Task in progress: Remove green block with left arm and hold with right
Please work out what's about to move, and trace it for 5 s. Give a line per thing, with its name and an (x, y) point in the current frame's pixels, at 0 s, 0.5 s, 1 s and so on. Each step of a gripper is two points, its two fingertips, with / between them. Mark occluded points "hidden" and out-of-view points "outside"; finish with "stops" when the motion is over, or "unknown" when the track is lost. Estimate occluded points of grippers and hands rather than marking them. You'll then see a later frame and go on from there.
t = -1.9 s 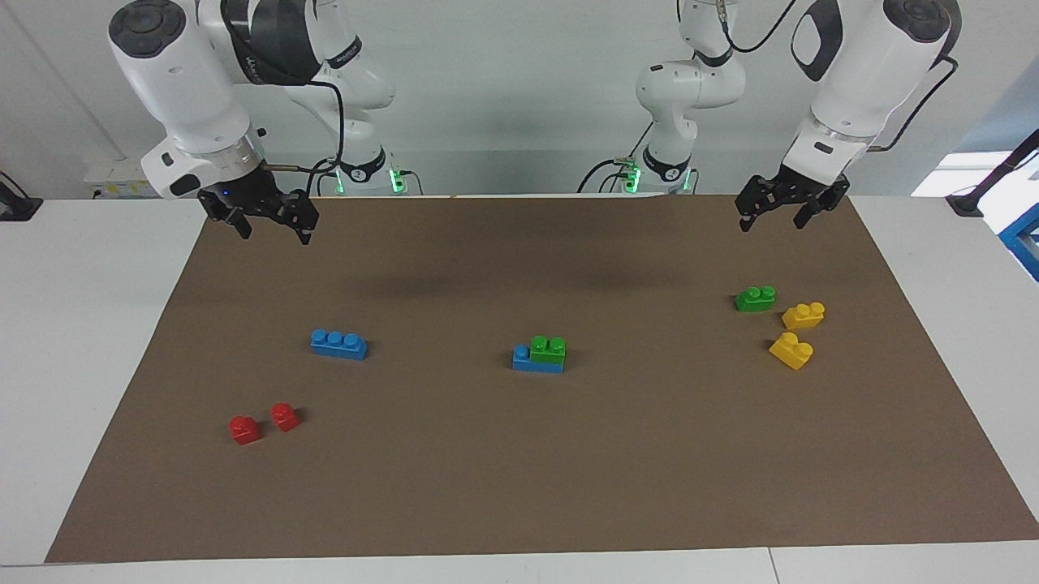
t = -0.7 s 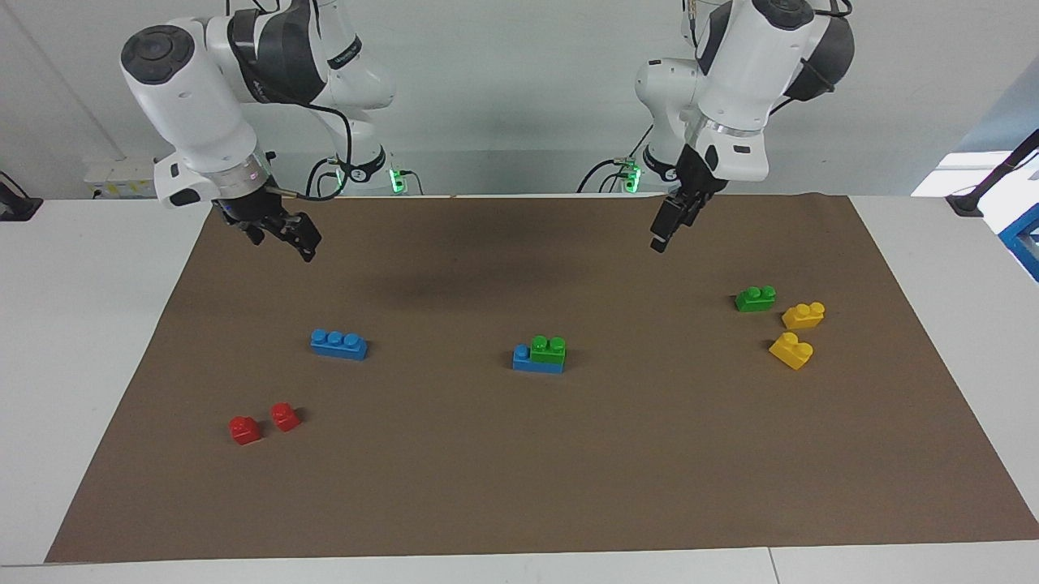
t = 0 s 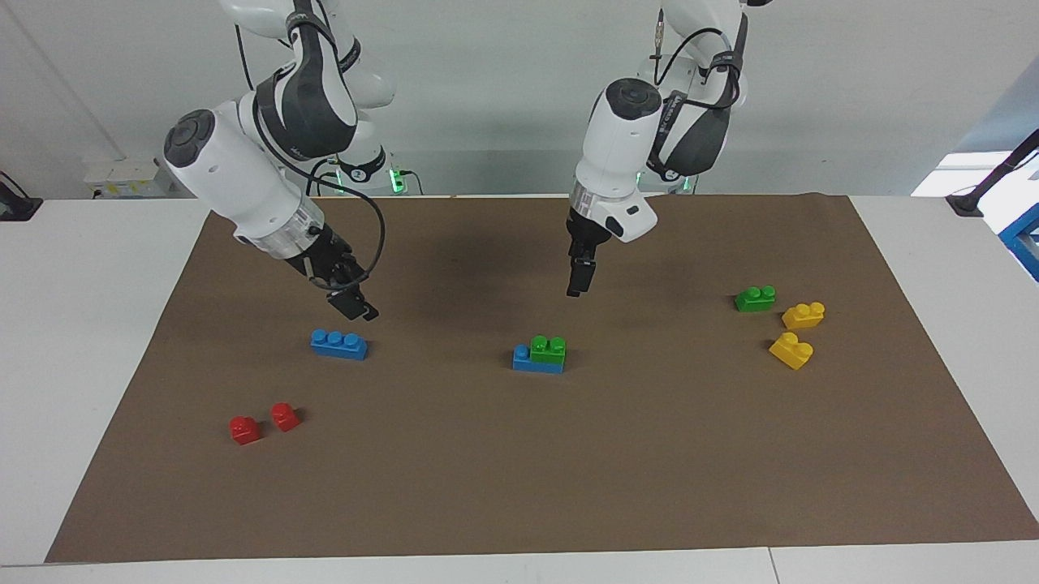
robot's left gripper: (575, 294)/(575, 257) (563, 330)/(560, 291) (556, 359)/(552, 319) (555, 365)/(550, 325) stops
robot's right gripper: (361, 280)/(370, 314) (444, 297)/(448, 334) (470, 314)/(468, 352) (489, 312)/(488, 349) (507, 324)/(504, 361) (516, 330)/(512, 366) (508, 343)/(502, 381) (521, 344)/(517, 380) (530, 346)/(527, 381) (531, 359)/(530, 374) (530, 360)/(529, 374)

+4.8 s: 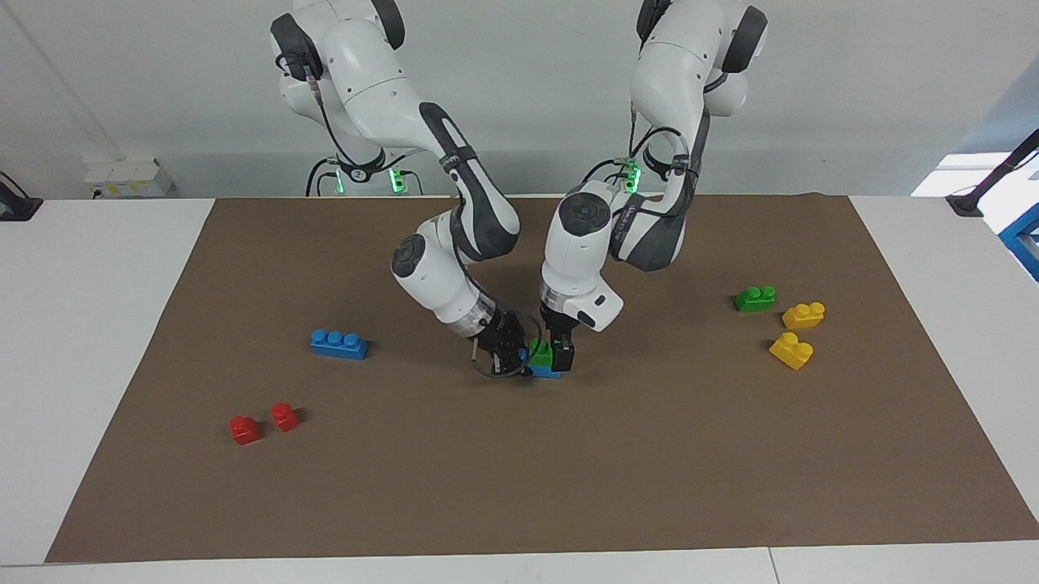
green block: (549, 354) (547, 354) (546, 352) (574, 338) (630, 326) (685, 316) (714, 318) (720, 328) stops
long blue block: (537, 365) (536, 365) (536, 365) (537, 365) (512, 367) (415, 359) (332, 355) (340, 364) (355, 376) (357, 386) (361, 392)
robot's left gripper: (557, 370)/(551, 331) (556, 371)/(550, 338) (555, 365)/(553, 351) (574, 356)/(570, 341) (647, 335)/(646, 320) (694, 331)/(699, 318) (723, 335)/(729, 324) (728, 344)/(736, 334) (723, 350)/(733, 341) (713, 353)/(742, 331) (737, 338)/(768, 314)
robot's right gripper: (530, 360)/(529, 374) (530, 360)/(529, 374) (530, 360)/(529, 375) (532, 361)/(531, 375) (516, 365)/(516, 379) (400, 356)/(407, 368) (313, 357)/(317, 369) (334, 364)/(333, 379) (351, 372)/(349, 388) (352, 382)/(350, 398) (357, 388)/(354, 404)

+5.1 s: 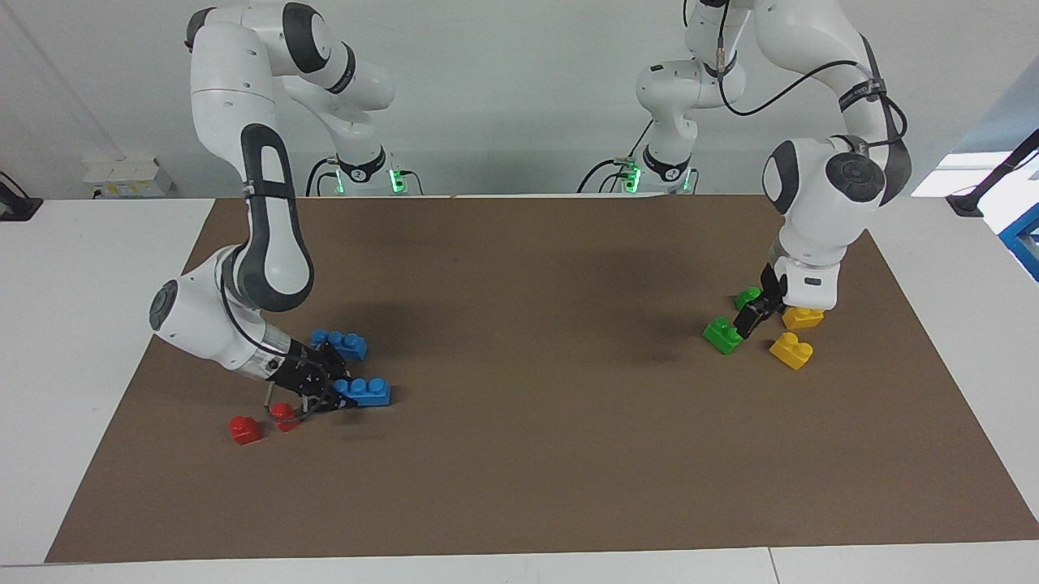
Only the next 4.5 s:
robot's left gripper: (745, 335)/(778, 311) (766, 304)/(811, 287) (765, 252)/(815, 242) (758, 229)/(809, 223) stops
robot's right gripper: (357, 389)/(355, 405) (358, 388)/(356, 404) (359, 385)/(356, 408) (341, 356)/(333, 399) (295, 327)/(297, 366) (236, 305)/(268, 323) (219, 257)/(264, 265) (254, 223)/(308, 225) (265, 220)/(322, 219) (254, 217)/(312, 219)

